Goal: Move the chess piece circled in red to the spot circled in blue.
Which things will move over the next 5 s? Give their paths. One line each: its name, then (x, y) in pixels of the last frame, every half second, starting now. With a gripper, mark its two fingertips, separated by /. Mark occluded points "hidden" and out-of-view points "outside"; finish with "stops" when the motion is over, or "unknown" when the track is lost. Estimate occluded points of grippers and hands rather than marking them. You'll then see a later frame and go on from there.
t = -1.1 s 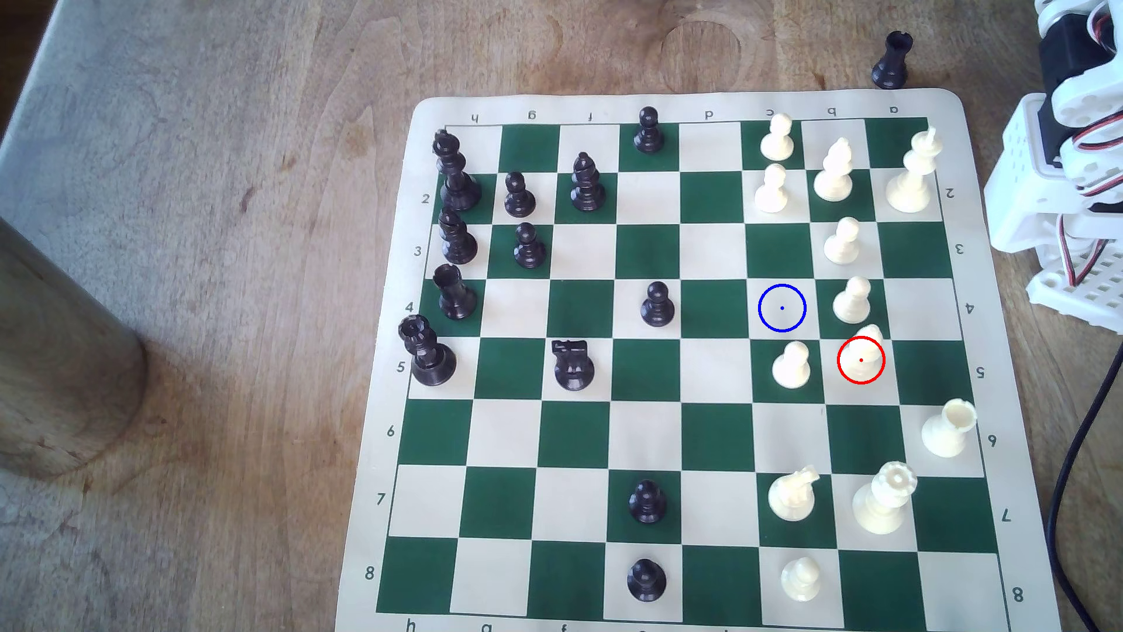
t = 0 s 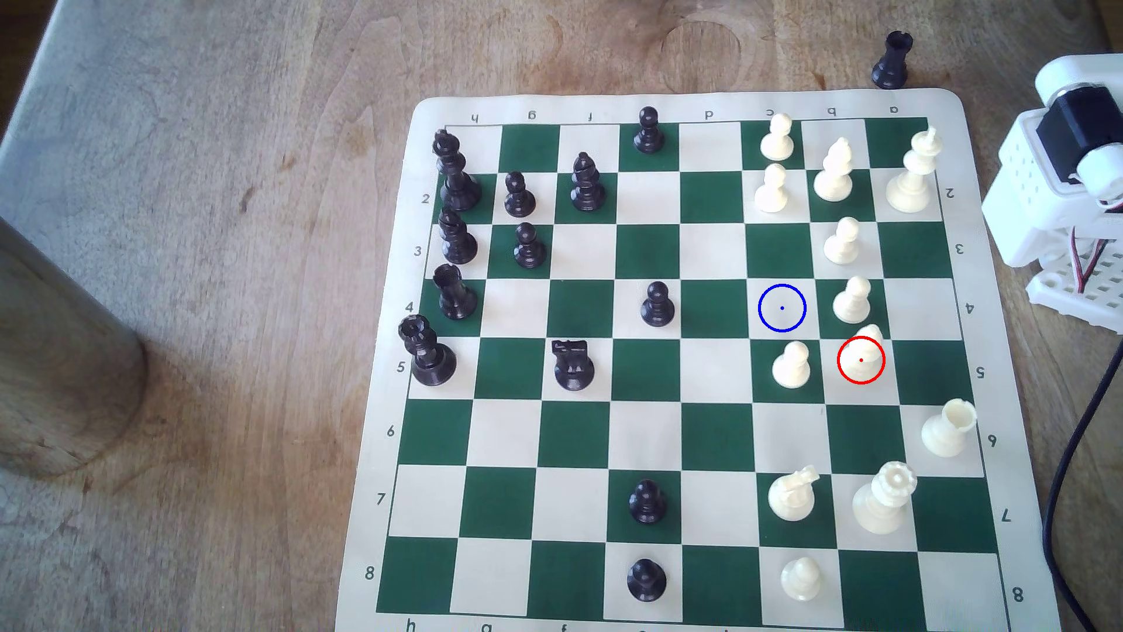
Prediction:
white chess bishop: (863, 351) (863, 351) (863, 351) (863, 351) (863, 351) (863, 351) (863, 350) (814, 304) (780, 280) (784, 299) (784, 300)
gripper: outside (934, 185)/(935, 186) (872, 284)/(876, 300) (874, 301)/(881, 328) (857, 320)/(863, 351) (852, 339)/(857, 366) (866, 345)/(869, 357) (820, 286)/(821, 297) (774, 254)/(773, 265) (787, 279)/(787, 290) (794, 285)/(793, 317)

